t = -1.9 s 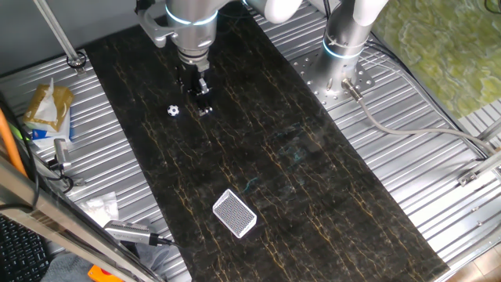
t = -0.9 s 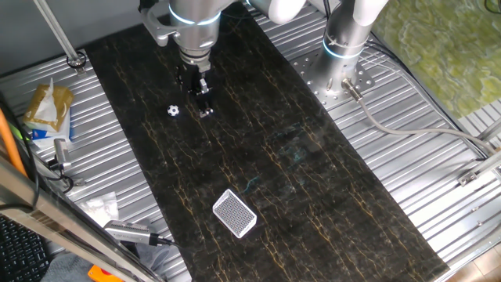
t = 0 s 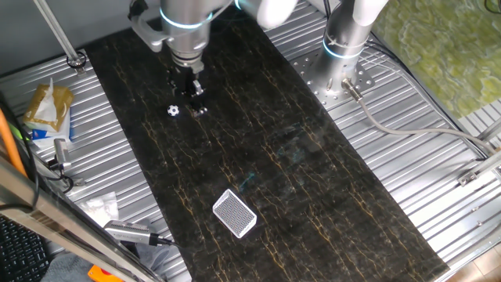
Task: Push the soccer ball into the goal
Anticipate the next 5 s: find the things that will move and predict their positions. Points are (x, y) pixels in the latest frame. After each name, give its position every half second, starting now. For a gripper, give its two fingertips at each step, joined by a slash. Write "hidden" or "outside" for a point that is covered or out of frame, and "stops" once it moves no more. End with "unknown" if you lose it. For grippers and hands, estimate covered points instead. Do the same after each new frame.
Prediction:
gripper: (196, 115)/(176, 94) (184, 110)/(166, 94) (178, 108)/(159, 93) (173, 108)/(155, 93) (172, 107)/(154, 93) (174, 110)/(156, 96) (175, 113)/(158, 99) (178, 113)/(160, 99) (182, 113)/(164, 99) stops

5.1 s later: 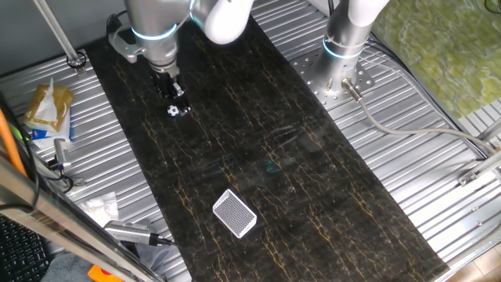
small black and white soccer ball: (173, 110) (173, 110) (173, 110) (173, 110) (173, 110) (173, 110) (173, 110) (173, 110) (175, 112) (182, 118) (183, 126)
gripper: (182, 114)/(165, 100) (182, 114)/(165, 98) (180, 114)/(164, 99) (173, 118)/(157, 103) (175, 116)/(159, 101) (178, 116)/(159, 100) (183, 119)/(165, 102) (188, 123)/(171, 105) (188, 128)/(171, 110) (190, 131)/(173, 112) (190, 136)/(176, 117)

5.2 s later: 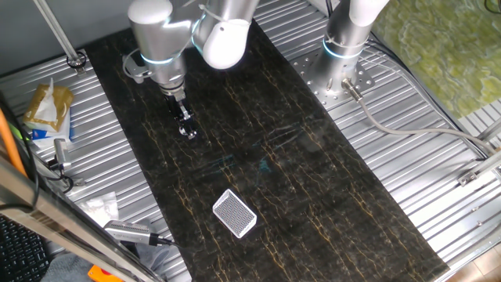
small black and white soccer ball: (184, 129) (182, 129) (180, 130) (180, 131) (179, 132) (178, 134) (178, 135) stops

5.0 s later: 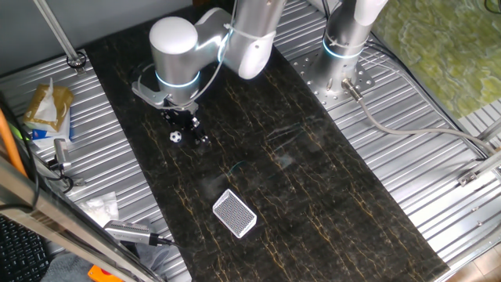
gripper: (195, 142)/(175, 129) (197, 142)/(172, 126) (196, 142)/(171, 130) (198, 140)/(172, 127) (196, 143)/(169, 130) (196, 143)/(166, 132) stops

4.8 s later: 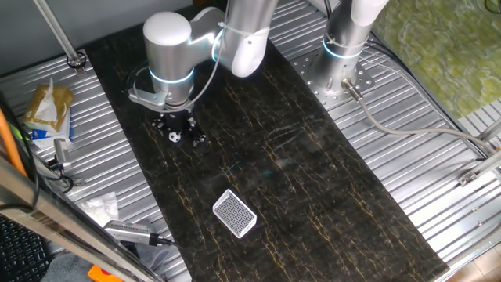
small black and white soccer ball: (175, 136) (175, 136) (175, 136) (175, 136) (185, 138) (192, 139) (199, 143) (209, 147) (215, 148) stops
gripper: (194, 145)/(165, 136) (195, 145)/(166, 136) (195, 146)/(166, 136) (197, 146)/(168, 136) (205, 148)/(176, 138) (211, 148)/(183, 137) (221, 150)/(193, 138) (227, 152)/(200, 140) (231, 158)/(204, 144) (236, 163)/(209, 149) (238, 163)/(211, 148)

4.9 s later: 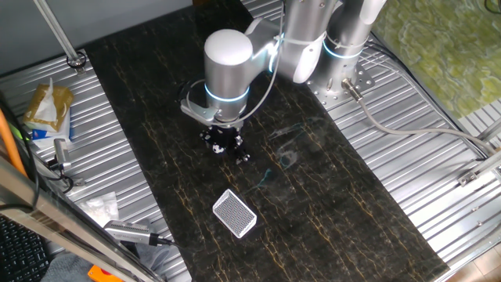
small black and white soccer ball: (218, 147) (221, 145) (221, 145) (221, 145) (222, 146) (230, 155) (236, 160) (238, 161) (238, 161) (238, 161) hidden
gripper: (238, 163)/(211, 148) (239, 162)/(212, 147) (239, 157)/(212, 142) (239, 155)/(214, 140) (244, 158)/(220, 143) (248, 166)/(223, 149) (249, 168)/(225, 151) (252, 169)/(229, 151) (252, 172)/(229, 153) (250, 178)/(229, 158) (248, 190)/(228, 169)

